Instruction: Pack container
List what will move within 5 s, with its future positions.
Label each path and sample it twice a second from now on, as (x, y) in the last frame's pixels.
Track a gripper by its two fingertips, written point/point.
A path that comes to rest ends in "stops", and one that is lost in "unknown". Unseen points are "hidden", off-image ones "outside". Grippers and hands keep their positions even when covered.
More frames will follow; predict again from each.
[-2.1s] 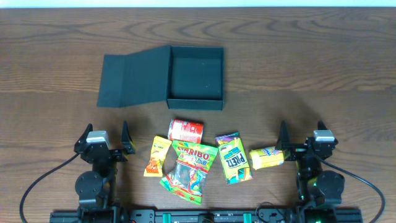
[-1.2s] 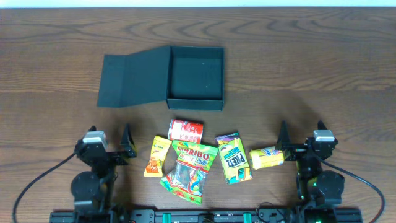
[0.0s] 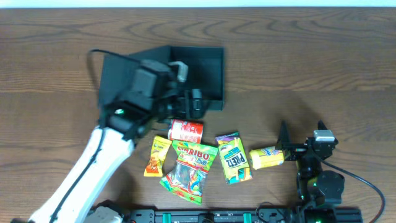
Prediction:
dark green box with hinged lid: (163, 77) (163, 77) (163, 77) (163, 77) (163, 77) (163, 77) (167, 76) (188, 70) (207, 66) (209, 68) (210, 69)
robot's left gripper: (182, 100)/(209, 100) (200, 118)/(222, 100) (190, 114)/(197, 84) (188, 104)/(194, 75) (183, 108)/(188, 80) (181, 111)/(187, 88) (179, 101)/(179, 100) (172, 88)/(172, 88) (178, 67)/(179, 67) (179, 68)/(180, 68) (180, 73)/(180, 73)

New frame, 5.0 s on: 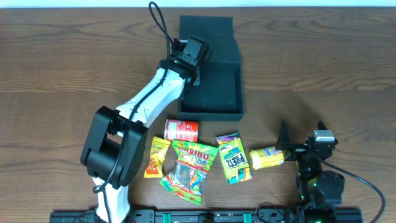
green Haribo candy bag: (189, 171) (189, 171) (189, 171) (189, 171) (189, 171) (189, 171) (189, 171) (191, 169) (191, 168) (193, 161) (202, 130)
robot's left gripper: (180, 73)/(180, 73) (173, 70)/(184, 70) (159, 70)/(184, 74) (161, 128)/(194, 136) (174, 172)/(205, 184) (174, 170)/(202, 180) (177, 168)/(203, 178) (182, 167)/(201, 175) (191, 168)/(196, 170) (192, 165)/(196, 166) (205, 124)/(210, 125)

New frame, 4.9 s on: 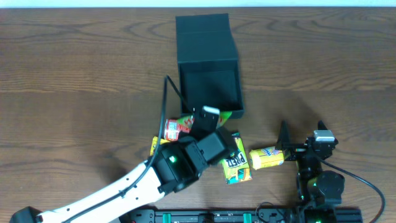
green Haribo candy bag: (204, 136) (194, 107) (199, 98) (210, 89) stops
robot's left gripper: (203, 135)/(207, 136) (191, 85)/(197, 85) (193, 85)/(209, 87) (200, 91)/(210, 93) (217, 90)/(218, 90) (205, 89)/(205, 89) (197, 78)/(220, 92) (200, 67)/(219, 88) (199, 67)/(218, 88) (200, 81)/(218, 100) (203, 88)/(210, 94)

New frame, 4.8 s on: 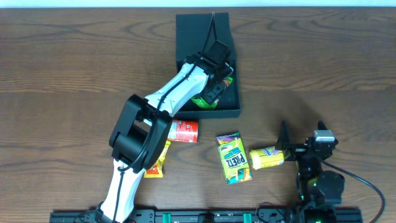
dark green box with hinged lid: (207, 66) (207, 66) (203, 65) (198, 64) (196, 64) (195, 64) (192, 66) stops
green Haribo candy bag: (210, 89) (207, 89) (199, 88) (191, 87) (187, 87) (187, 87) (184, 89) stops
robot's left gripper: (201, 86)/(212, 97) (200, 88)/(208, 93) (190, 88)/(200, 90) (176, 81)/(198, 84) (192, 69)/(192, 69) (185, 78)/(185, 78) (179, 83)/(180, 83) (176, 89)/(177, 89) (171, 91)/(172, 91) (155, 109)/(156, 108) (171, 149)/(192, 124)

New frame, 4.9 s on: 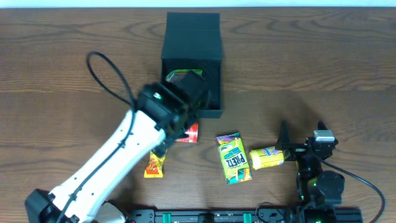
robot's left gripper: (161, 146)/(185, 122) (177, 162)/(192, 134) (183, 155)/(192, 126) (179, 150)/(186, 122) (182, 150)/(188, 123) (180, 145)/(186, 126) (179, 141)/(188, 127) (176, 142)/(191, 136) (181, 118)/(199, 117) (188, 83)/(205, 84) (197, 90)/(212, 90)

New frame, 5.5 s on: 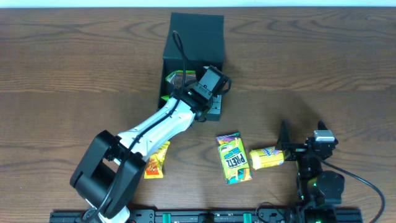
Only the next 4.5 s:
robot's left gripper: (201, 98)/(216, 100) (200, 99)/(219, 101) (208, 84)/(215, 85) (208, 95)/(208, 95) (209, 98)/(209, 98) (195, 84)/(196, 84) (124, 96)/(131, 96) (116, 114)/(147, 113) (98, 129)/(129, 119) (64, 151)/(90, 130)
robot's right gripper: (284, 121)/(318, 121) (284, 121)/(318, 121) (284, 121)/(318, 121) (284, 121)/(318, 121) (284, 121)/(318, 121) (284, 121)/(318, 121) (285, 121)/(318, 121) (294, 131)/(330, 134) (277, 132)/(309, 134) (250, 145)/(281, 141)

